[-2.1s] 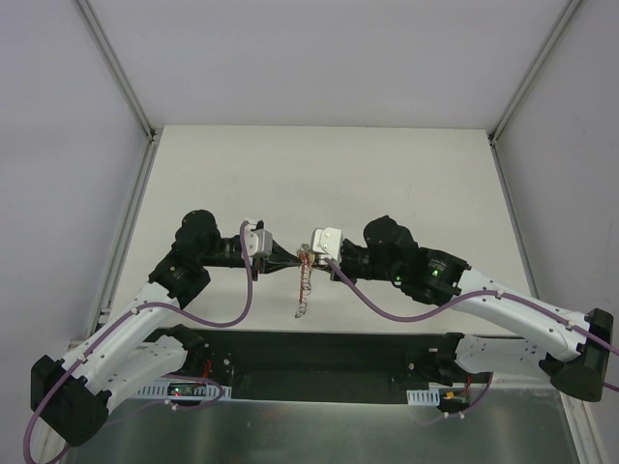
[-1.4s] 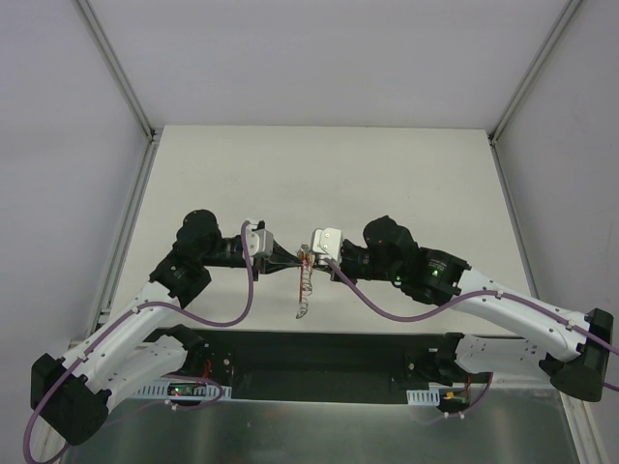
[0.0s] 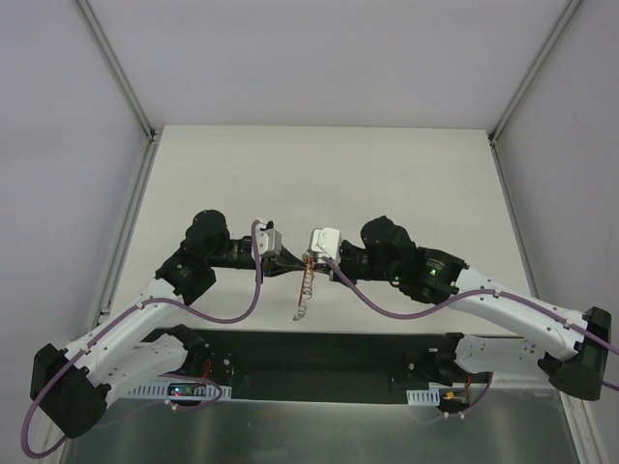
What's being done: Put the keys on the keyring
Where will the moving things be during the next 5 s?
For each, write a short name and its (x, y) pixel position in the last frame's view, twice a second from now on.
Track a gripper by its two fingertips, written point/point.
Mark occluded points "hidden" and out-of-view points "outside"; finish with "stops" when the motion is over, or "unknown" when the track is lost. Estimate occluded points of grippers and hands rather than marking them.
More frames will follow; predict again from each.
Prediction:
robot's right gripper: (314, 268)/(314, 268) (314, 269)/(314, 269) (317, 266)/(320, 253) (324, 267)/(325, 259) (320, 266)/(320, 264) (320, 263)/(320, 263) (324, 263)/(325, 260) (324, 263)/(325, 260) (323, 264)/(323, 264) stops

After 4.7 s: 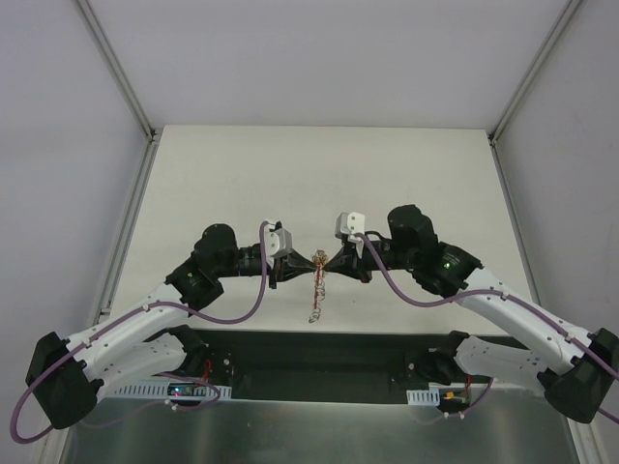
red-handled metal keyring with yellow-tagged keys: (318, 284) (314, 281) (315, 279) (316, 278) (314, 278) (313, 280) (316, 283) (322, 288) (329, 292) stops
robot's left gripper: (317, 266)/(317, 267) (314, 264)/(314, 265) (313, 260)/(314, 261) (314, 259)/(314, 260) (314, 258)/(314, 258) (313, 259)/(313, 260) (307, 257)/(311, 267) (318, 258)/(319, 265) (322, 266)/(323, 268) stops

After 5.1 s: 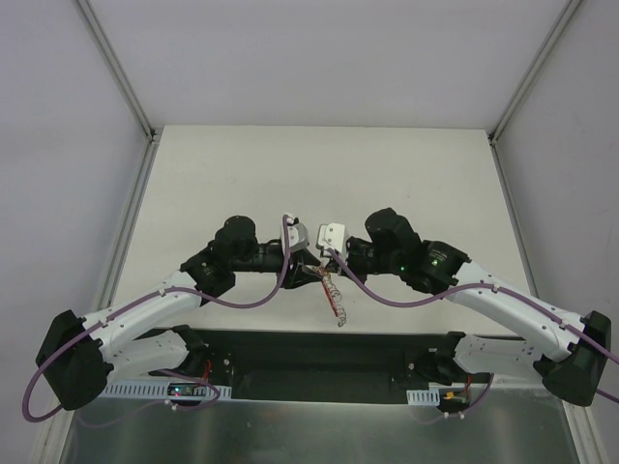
red-handled metal keyring with yellow-tagged keys: (331, 293) (327, 302) (324, 299) (322, 294) (315, 289) (310, 287) (315, 290) (320, 303) (325, 303) stops
robot's left gripper: (322, 264)/(324, 277) (325, 275)/(325, 281) (324, 277)/(324, 278) (319, 269)/(319, 269) (316, 265)/(317, 265) (312, 260)/(312, 260) (308, 257)/(308, 258) (298, 254)/(303, 262) (301, 255)/(310, 270) (300, 254)/(320, 273) (297, 274)/(321, 289)
robot's right gripper: (326, 268)/(326, 268) (324, 273)/(324, 273) (324, 274)/(324, 274) (328, 274)/(328, 274) (322, 275)/(322, 275) (315, 276)/(315, 276) (314, 273)/(314, 273) (323, 269)/(323, 269) (346, 264)/(348, 261) (356, 266)/(368, 262) (351, 283)/(362, 278)

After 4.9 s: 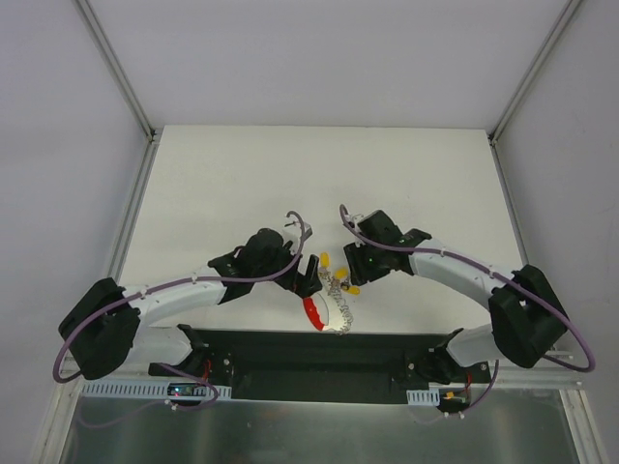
robot's left gripper: (299, 270)/(323, 286) (290, 281)/(314, 295) (289, 277)/(304, 284) (276, 276)/(294, 282) (309, 253)/(334, 266) (317, 265)/(338, 279) (305, 266)/(320, 273) (301, 259)/(318, 268) (321, 281)/(325, 283) (323, 283)/(327, 287) (321, 286)/(324, 289)
robot's right gripper: (353, 281)/(364, 276) (353, 285)/(364, 279) (368, 283)/(380, 278) (357, 272)/(368, 268) (371, 268)/(397, 267) (370, 271)/(397, 271) (351, 281)/(370, 276) (351, 272)/(370, 268) (357, 269)/(376, 266) stops

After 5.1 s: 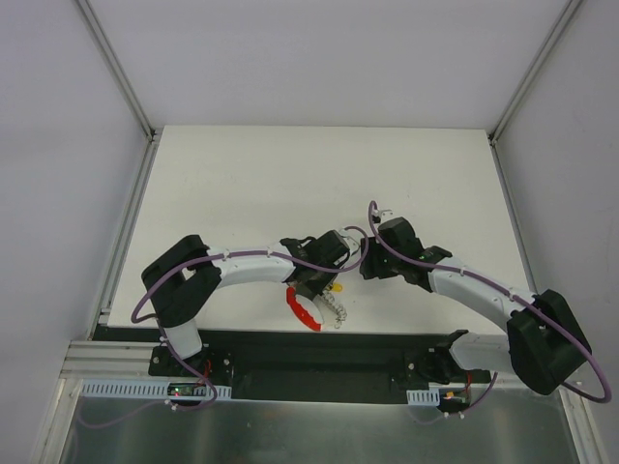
robot's left gripper: (321, 286)/(323, 288) (325, 279)/(326, 280) (321, 278)/(321, 278) (318, 275)/(319, 276) (319, 276)/(319, 277) (320, 277)/(320, 277) (311, 274)/(314, 276) (312, 270)/(319, 276) (319, 275)/(324, 278) (314, 278)/(318, 280) (317, 279)/(318, 280)
robot's right gripper: (361, 270)/(378, 266) (356, 266)/(372, 262) (342, 270)/(353, 262) (330, 275)/(338, 263) (321, 277)/(328, 266) (320, 278)/(325, 271) (324, 276)/(324, 276) stops

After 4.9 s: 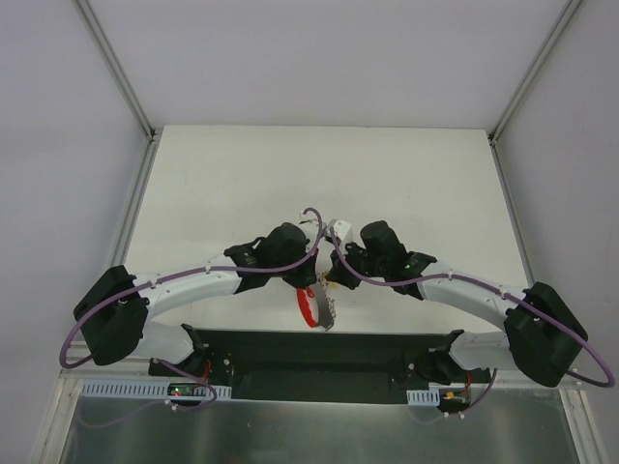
red-handled metal keyring with yellow-tagged keys: (315, 303) (318, 296) (318, 298) (322, 268) (325, 271) (328, 283) (327, 286) (327, 288) stops
robot's left gripper: (317, 280)/(318, 280) (316, 269)/(317, 270) (309, 266)/(317, 271) (290, 249)/(309, 260) (304, 258)/(316, 266) (308, 264)/(320, 284) (314, 266)/(321, 286) (318, 273)/(321, 283) (320, 274)/(322, 283) (321, 275)/(322, 279) (322, 277)/(322, 278)
robot's right gripper: (326, 276)/(326, 276) (325, 275)/(325, 274) (328, 275)/(328, 274) (330, 251)/(330, 251) (335, 254)/(335, 254) (330, 262)/(330, 262) (328, 266)/(328, 266) (327, 268)/(327, 268) stops

